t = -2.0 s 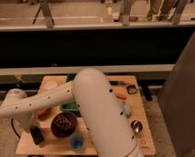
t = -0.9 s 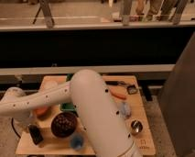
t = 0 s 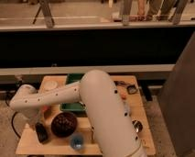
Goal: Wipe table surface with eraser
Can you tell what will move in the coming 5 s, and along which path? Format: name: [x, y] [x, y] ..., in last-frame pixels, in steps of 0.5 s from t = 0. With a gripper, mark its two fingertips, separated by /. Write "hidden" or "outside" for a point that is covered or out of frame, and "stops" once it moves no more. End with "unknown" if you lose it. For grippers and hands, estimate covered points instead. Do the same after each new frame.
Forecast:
black eraser: [41, 133] [38, 130] [28, 132] [25, 142] [28, 148] [37, 146] [45, 137] [42, 131] [31, 130] [26, 137] [32, 140]
robot's right gripper: [39, 128]/[37, 129] [35, 125]/[34, 126] [25, 129]/[23, 129] [20, 137]/[19, 138] [22, 146]/[21, 147] [35, 143]/[34, 144] [42, 132]/[41, 133] [39, 126]/[37, 127] [27, 127]/[26, 128] [21, 133]/[20, 134] [21, 143]/[19, 144]

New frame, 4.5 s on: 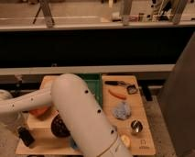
black eraser: [26, 137] [32, 140] [38, 143] [41, 142] [40, 134] [35, 129] [27, 132] [22, 141] [27, 146] [39, 144] [46, 135]
robot's right gripper: [21, 133]/[20, 134] [21, 143]/[19, 144] [32, 143]/[31, 144] [41, 135]/[40, 136] [42, 128]/[40, 128] [32, 124]/[31, 125] [22, 128]/[21, 129] [17, 138]/[15, 139] [22, 144]/[20, 145] [35, 142]/[34, 143] [43, 131]/[42, 131]

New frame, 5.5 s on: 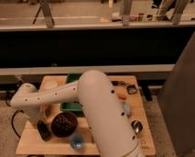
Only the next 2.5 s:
black eraser: [44, 130] [32, 130] [27, 139] [29, 144] [36, 141] [38, 137]
robot's right gripper: [41, 126]/[39, 127] [29, 126]/[27, 127] [22, 135]/[21, 136] [26, 141]/[24, 142] [36, 135]/[30, 140] [42, 127]/[23, 141]

